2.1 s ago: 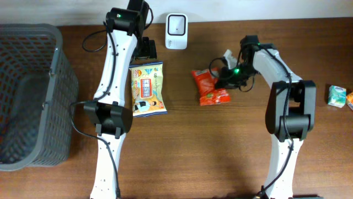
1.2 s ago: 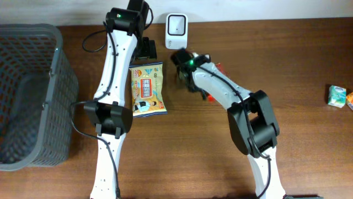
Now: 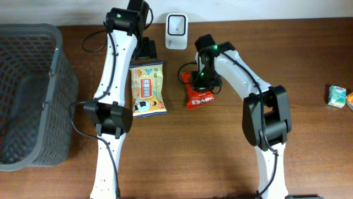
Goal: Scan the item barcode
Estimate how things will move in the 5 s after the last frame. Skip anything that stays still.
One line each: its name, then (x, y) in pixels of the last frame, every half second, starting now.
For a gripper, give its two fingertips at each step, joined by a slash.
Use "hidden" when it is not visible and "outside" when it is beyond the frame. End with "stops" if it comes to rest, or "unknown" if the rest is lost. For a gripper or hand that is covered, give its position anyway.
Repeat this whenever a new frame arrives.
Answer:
red snack bag: (198, 90) (198, 89) (197, 87) (185, 47) (220, 43) (324, 79) (322, 90) (321, 95) stops
yellow snack bag: (148, 89) (148, 89) (148, 89) (148, 89) (148, 89) (148, 89) (148, 89) (148, 90) (170, 92) (203, 92) (200, 85)
right gripper: (193, 87)/(205, 85) (193, 90)/(208, 87) (194, 88)/(202, 85) (184, 52)/(187, 45) (220, 49)/(223, 43) (299, 74)/(303, 69) (197, 83)/(201, 71) (159, 100)/(163, 87) (180, 103)/(182, 91) (207, 87)/(208, 77) (201, 81)/(203, 75)

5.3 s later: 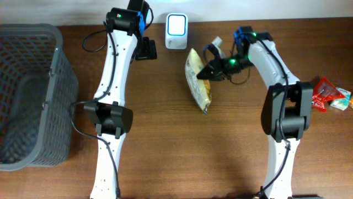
yellow snack bag: (198, 81) (227, 96) (228, 98) (230, 98) (230, 98) (225, 85) (247, 82) (225, 70) (222, 85) (218, 83) (205, 64)
right gripper: (197, 77)/(200, 74) (234, 87)/(236, 77) (227, 79)/(238, 81) (223, 98)/(236, 99) (222, 102)/(231, 92) (236, 86)/(238, 80) (234, 87)/(240, 83) (216, 75)/(221, 67) (257, 83)/(246, 75) (240, 82)/(235, 75) (202, 70)/(205, 63)

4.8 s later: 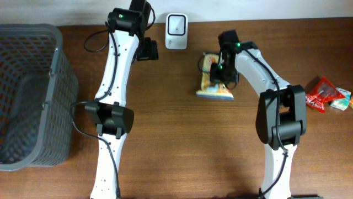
yellow snack bag: (216, 76) (188, 45) (251, 59) (310, 76) stops
left gripper: (124, 52)/(156, 52) (124, 52)/(156, 52) (124, 52)/(156, 52) (124, 52)/(156, 52) (124, 52)/(156, 52) (124, 52)/(156, 52) (124, 52)/(156, 52) (124, 52)/(156, 52) (131, 61)/(164, 61) (128, 89)/(160, 94) (113, 118)/(144, 125)
right gripper: (212, 80)/(216, 73) (185, 56)/(188, 48) (253, 60)/(257, 54) (288, 97)/(293, 85) (251, 139)/(248, 116) (239, 132)/(254, 118) (241, 122)/(273, 117) (245, 120)/(277, 118) stops

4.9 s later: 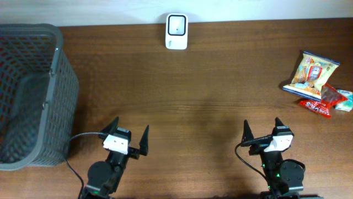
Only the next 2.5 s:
left gripper: (117, 117)/(148, 125) (105, 120)/(137, 125) (95, 123)/(128, 124) (87, 125)/(120, 124) stops

